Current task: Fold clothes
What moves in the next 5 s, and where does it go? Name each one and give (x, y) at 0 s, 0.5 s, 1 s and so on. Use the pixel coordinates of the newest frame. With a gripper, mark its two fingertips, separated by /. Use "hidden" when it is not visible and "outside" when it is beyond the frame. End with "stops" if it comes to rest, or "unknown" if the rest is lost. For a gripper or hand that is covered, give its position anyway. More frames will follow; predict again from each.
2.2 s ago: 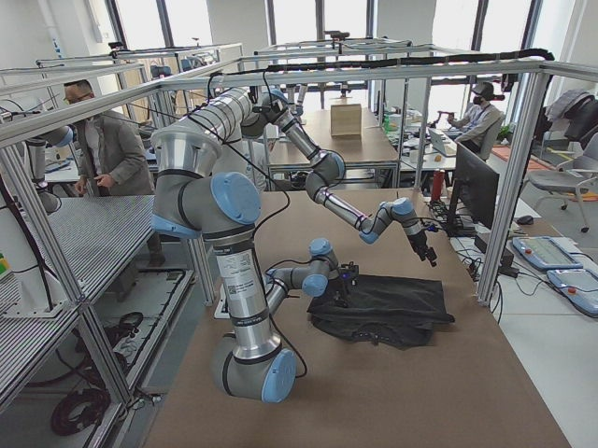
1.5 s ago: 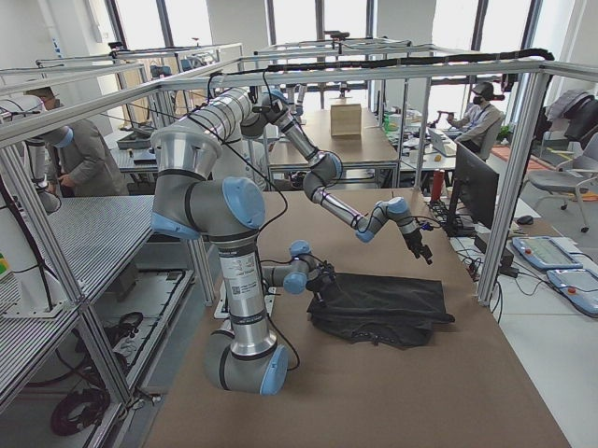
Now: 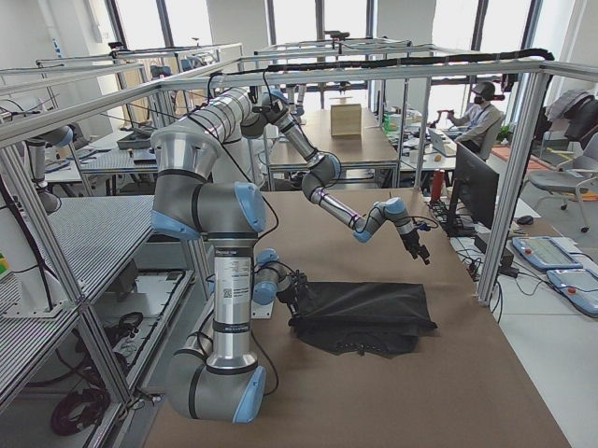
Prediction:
left gripper: (296, 318)/(300, 316) (312, 323)/(316, 321) (326, 327)/(329, 326) (335, 332)/(339, 331) (340, 335)/(344, 333) (341, 336)/(345, 334) (341, 339)/(345, 337) (342, 343)/(346, 341) (349, 343)/(352, 342) (356, 343)/(360, 342) (359, 342)/(362, 340)

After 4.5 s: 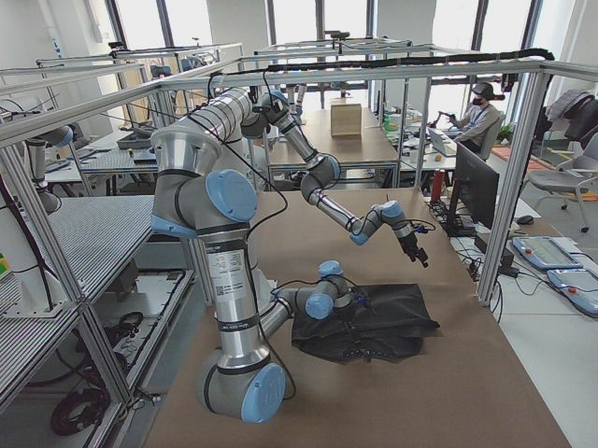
left gripper: (356, 343)/(360, 342) (359, 342)/(362, 340) (361, 341)/(365, 339) (364, 341)/(368, 339) (367, 348)/(371, 346) (371, 355)/(374, 354) (375, 361)/(378, 360) (386, 353)/(390, 351) (398, 345)/(401, 343) (404, 344)/(408, 342) (407, 346)/(410, 344)

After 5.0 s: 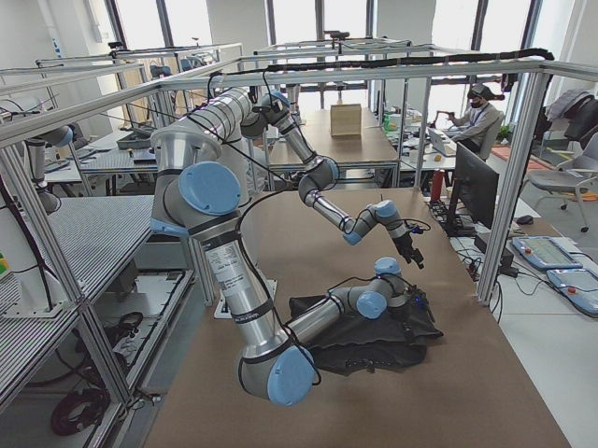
left gripper: (409, 345)/(413, 343) (367, 349)/(373, 347) (326, 353)/(332, 350) (290, 355)/(298, 352) (289, 348)/(295, 346) (288, 341)/(293, 340) (287, 335)/(291, 334) stops
right gripper: (420, 270)/(423, 268) (418, 268)/(422, 266) (417, 266)/(421, 265) (414, 265)/(418, 263) (403, 263)/(408, 261) (393, 262)/(397, 260) (380, 261)/(384, 259) (341, 270)/(346, 269) (303, 280)/(307, 278) (299, 285)/(304, 283) (298, 287)/(302, 286)

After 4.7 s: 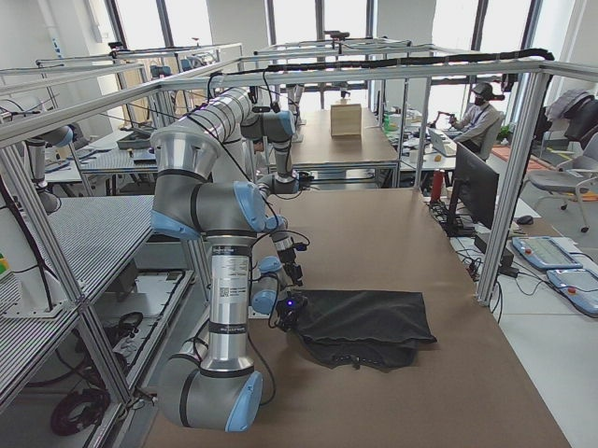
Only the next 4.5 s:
black T-shirt: (362, 326) (362, 326) (362, 326) (363, 324) (369, 321) (383, 323) (397, 325) (403, 326) stops
left gripper: (286, 332)/(290, 331) (286, 332)/(290, 331) (286, 332)/(290, 331) (292, 322)/(296, 321) (316, 306)/(319, 305) (367, 322)/(371, 321) (417, 338)/(422, 336) (453, 367)/(459, 365) (478, 403)/(488, 402) (503, 440)/(516, 440)
right gripper: (298, 287)/(303, 286) (298, 287)/(302, 286) (297, 287)/(301, 286) (305, 276)/(307, 275) (328, 257)/(331, 256) (369, 263)/(372, 261) (409, 268)/(413, 267) (420, 261)/(424, 259) (412, 244)/(416, 242) (404, 228)/(408, 226)

